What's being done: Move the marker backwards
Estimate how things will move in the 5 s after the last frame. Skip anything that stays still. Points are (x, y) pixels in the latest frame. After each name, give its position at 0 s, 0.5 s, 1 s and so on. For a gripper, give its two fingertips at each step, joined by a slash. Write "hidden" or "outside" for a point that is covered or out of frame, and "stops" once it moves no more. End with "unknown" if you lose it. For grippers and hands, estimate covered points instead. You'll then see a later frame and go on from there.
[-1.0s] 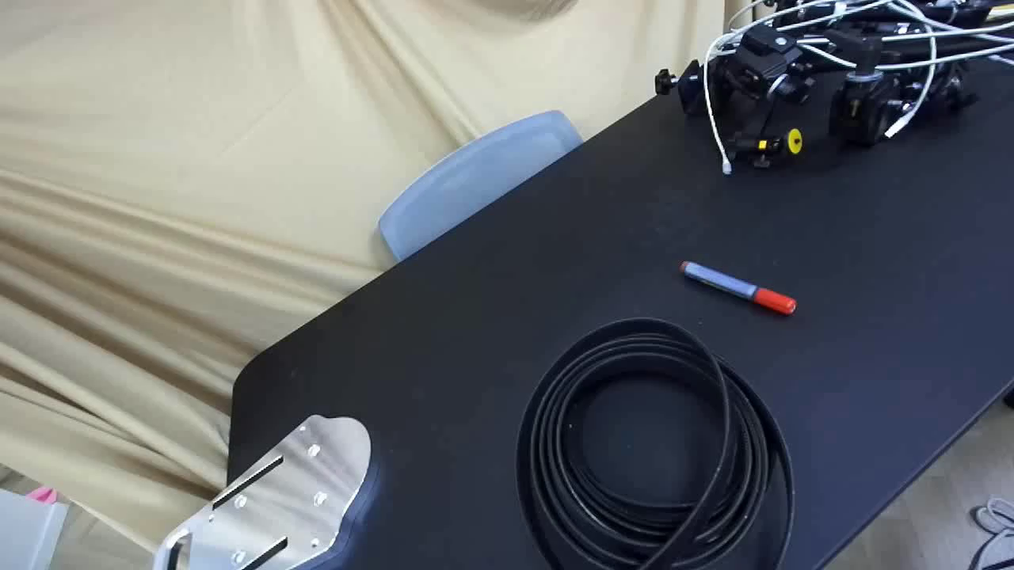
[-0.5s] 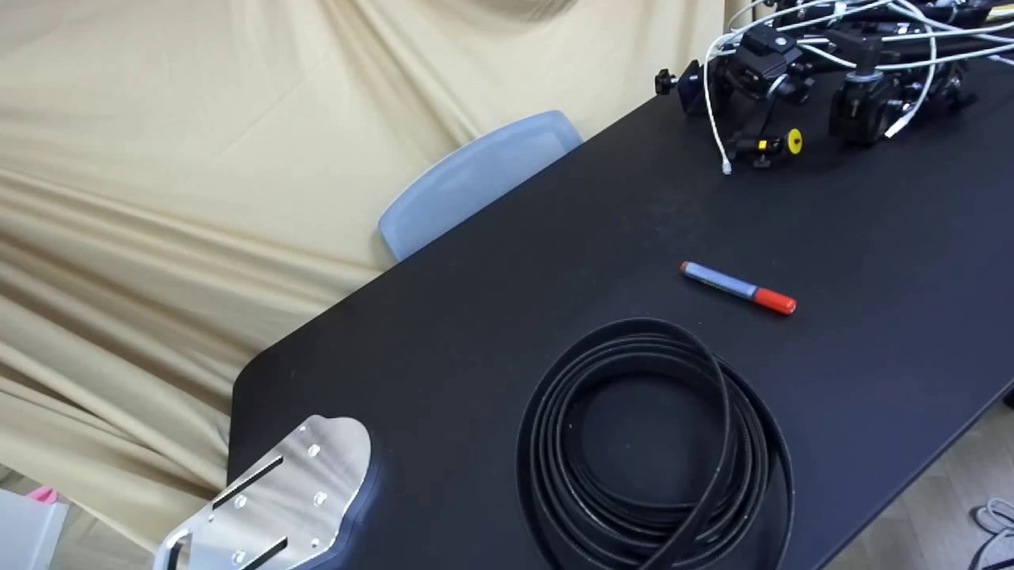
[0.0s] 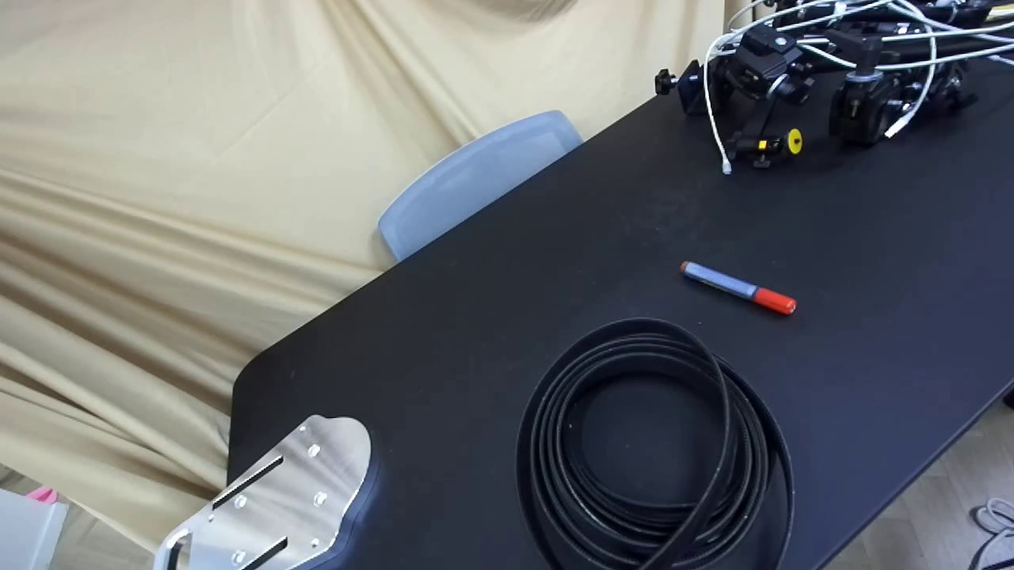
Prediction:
marker with red cap: (738, 287) (738, 287) (738, 287) (738, 287) (738, 287) (738, 287) (738, 287) (738, 287) (736, 289) (722, 272) (697, 239)
gripper: outside (986, 3)/(929, 73) (839, 150)/(793, 219) (804, 215)/(760, 279) (789, 222)/(747, 283) (795, 224)/(756, 285) (788, 239)/(755, 298) (768, 276)/(729, 322) (742, 287)/(723, 305) (734, 278)/(723, 287) (708, 241)/(697, 251)

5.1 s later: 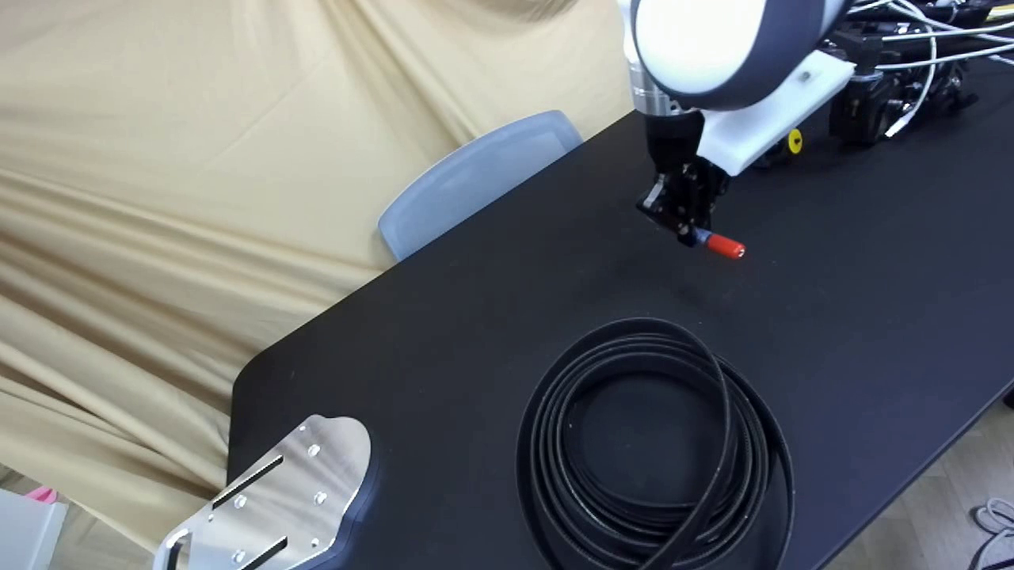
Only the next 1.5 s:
marker with red cap: (691, 230) (669, 221) (656, 223) (655, 224)
gripper: (699, 230)/(688, 240) (680, 220)/(669, 229) (669, 224)/(658, 232) (670, 216)/(646, 236)

